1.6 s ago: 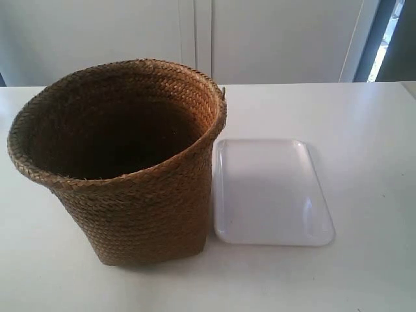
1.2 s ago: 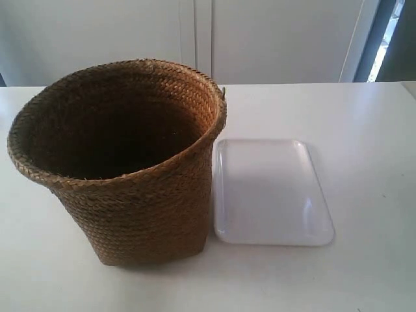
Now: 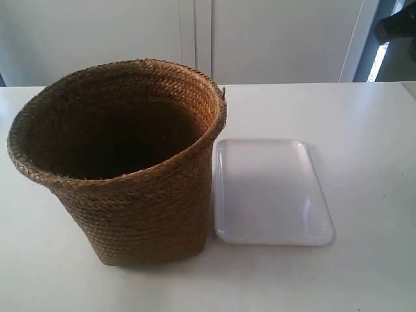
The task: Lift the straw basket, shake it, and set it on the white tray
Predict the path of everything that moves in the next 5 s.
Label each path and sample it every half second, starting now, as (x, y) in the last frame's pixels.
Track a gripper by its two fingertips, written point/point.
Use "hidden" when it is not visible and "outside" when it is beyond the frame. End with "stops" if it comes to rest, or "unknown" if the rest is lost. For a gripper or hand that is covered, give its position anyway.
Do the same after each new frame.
straw basket: (122, 158) (122, 158) (122, 158) (122, 158) (122, 158) (122, 158) (128, 150) (132, 135) (122, 113) (128, 109) (133, 109)
robot's left gripper: outside outside outside outside/(24, 63) (9, 106)/(46, 98) (18, 115)/(54, 107) (55, 149)/(86, 142) (69, 113)/(80, 111) (56, 116)/(68, 115) (61, 97)/(73, 96) (65, 105)/(77, 103)
robot's right gripper: outside (394, 51)/(394, 51) (272, 48)/(305, 49) (233, 105)/(275, 100) (223, 104)/(270, 101) (195, 121)/(242, 117) (198, 143)/(241, 140) (209, 119)/(216, 118) (209, 124)/(217, 122) (215, 123)/(222, 121) (229, 126)/(237, 124)

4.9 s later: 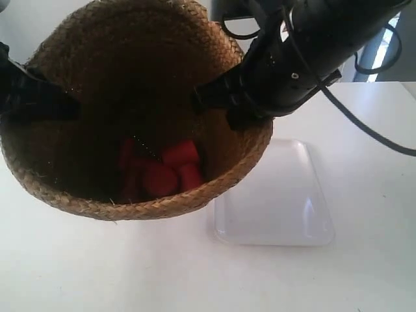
straw basket: (134, 109) (129, 111) (130, 120) (140, 112) (139, 110) (140, 121) (132, 125) (132, 127) (129, 115) (128, 120) (131, 122)
red cylinders: (159, 172) (151, 168) (151, 174) (159, 159) (162, 165) (166, 183) (151, 169) (154, 193) (158, 176) (153, 182) (157, 186)
robot's left gripper: (70, 105)/(82, 104) (58, 100)/(71, 99) (41, 114)/(54, 114) (69, 108)/(81, 107) (44, 87)/(56, 86) (51, 115)/(63, 113) (41, 95)/(53, 94) (47, 109)/(59, 109) (38, 96)/(51, 95) (41, 107)/(53, 106) (49, 107)/(60, 107)
robot's right gripper: (231, 126)/(239, 124) (228, 130)/(235, 128) (232, 139)/(240, 137) (235, 139)/(242, 137) (240, 115)/(248, 113) (248, 125)/(256, 124) (233, 132)/(242, 131) (233, 136)/(241, 134) (231, 137)/(239, 134) (225, 138)/(233, 135) (239, 141)/(247, 139)

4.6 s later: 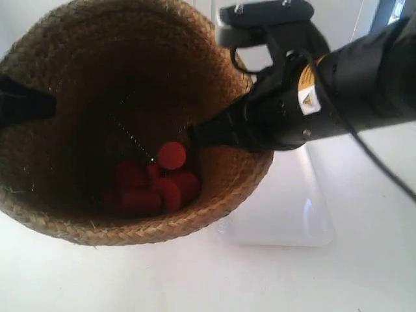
straw basket: (127, 122) (132, 123) (136, 124) (135, 123) (133, 122) (131, 122) (129, 107) (148, 107) (215, 51) (259, 83) (270, 105)
red cylinders: (152, 183) (158, 186) (164, 189) (163, 186) (159, 182) (156, 178) (150, 165) (169, 170) (214, 107) hidden hidden
robot's left gripper: (41, 98)/(53, 97) (46, 103)/(57, 103) (55, 108)/(67, 107) (7, 15)/(19, 13) (41, 81)/(53, 81) (46, 99)/(58, 99) (21, 100)/(34, 100) (45, 106)/(57, 104) (131, 38)/(140, 31) (181, 74)/(191, 69) (190, 93)/(201, 89)
robot's right gripper: (229, 131)/(237, 129) (237, 133)/(245, 130) (239, 137)/(248, 135) (242, 51)/(252, 49) (234, 129)/(242, 126) (234, 136)/(242, 133) (239, 129)/(248, 127) (249, 122)/(257, 120) (321, 26)/(329, 24) (347, 67)/(355, 65) (358, 100)/(366, 99)

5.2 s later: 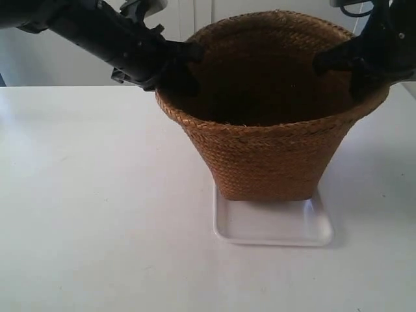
straw basket: (271, 101) (276, 114) (274, 115) stops
robot's left gripper: (190, 90)/(201, 86) (198, 99)/(209, 95) (188, 98)/(220, 91) (185, 105)/(220, 99) (187, 93)/(221, 89) (180, 75)/(216, 69) (116, 37)/(154, 46) outside outside stops
robot's right gripper: (358, 97)/(366, 96) (362, 116)/(369, 114) (363, 117)/(387, 113) (348, 113)/(405, 101) outside outside outside outside outside outside outside

